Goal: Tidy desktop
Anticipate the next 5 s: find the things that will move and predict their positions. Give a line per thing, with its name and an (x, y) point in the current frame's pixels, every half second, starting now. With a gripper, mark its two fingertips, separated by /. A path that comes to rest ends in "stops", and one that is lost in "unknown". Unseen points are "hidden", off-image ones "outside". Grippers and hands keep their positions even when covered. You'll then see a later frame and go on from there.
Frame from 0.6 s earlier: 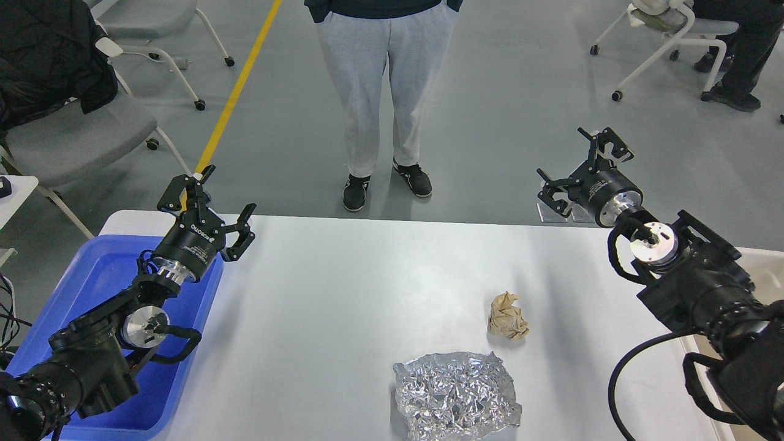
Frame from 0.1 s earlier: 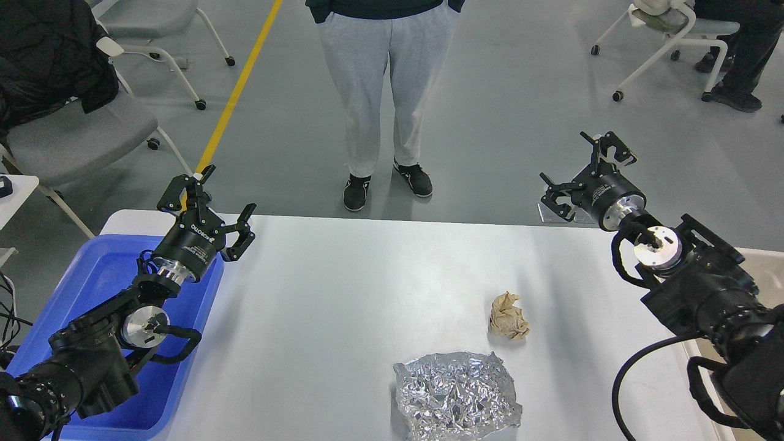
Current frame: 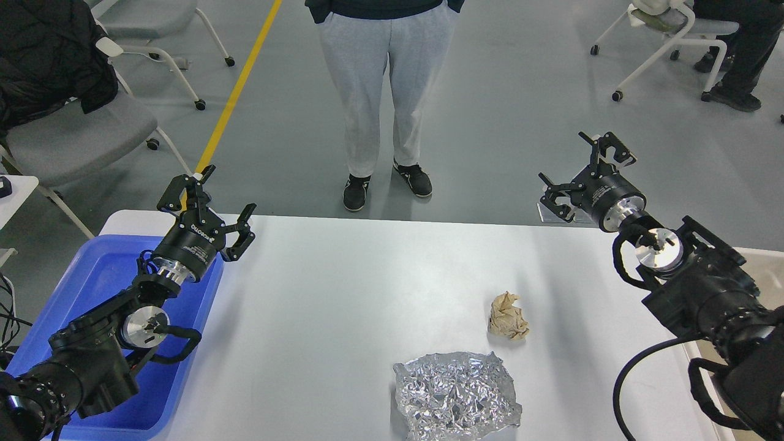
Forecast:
robot's right gripper: (588, 135)/(550, 171) (639, 111)/(594, 148) (650, 71)/(608, 118) (598, 43)/(577, 103) (547, 151)/(562, 186) (550, 270)/(580, 285) (539, 332)/(572, 339) (511, 350)/(544, 354) (496, 358)/(529, 361) (486, 367)/(512, 367) (484, 373)/(506, 370)

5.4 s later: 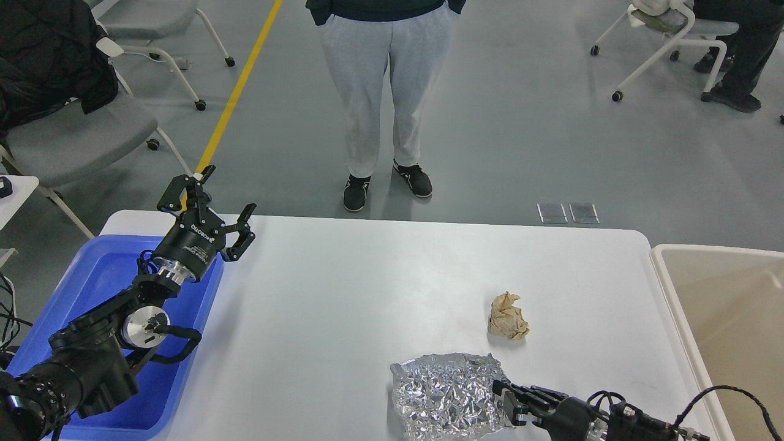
crumpled aluminum foil tray: (452, 397) (457, 399) (513, 348) (636, 238) (753, 156) (779, 189) (777, 265) (770, 306) (736, 359) hidden hidden
robot's right gripper: (493, 375)/(493, 375) (499, 375)/(499, 375) (559, 318)/(559, 318) (655, 236)/(655, 236) outside outside outside outside outside outside outside/(758, 228)

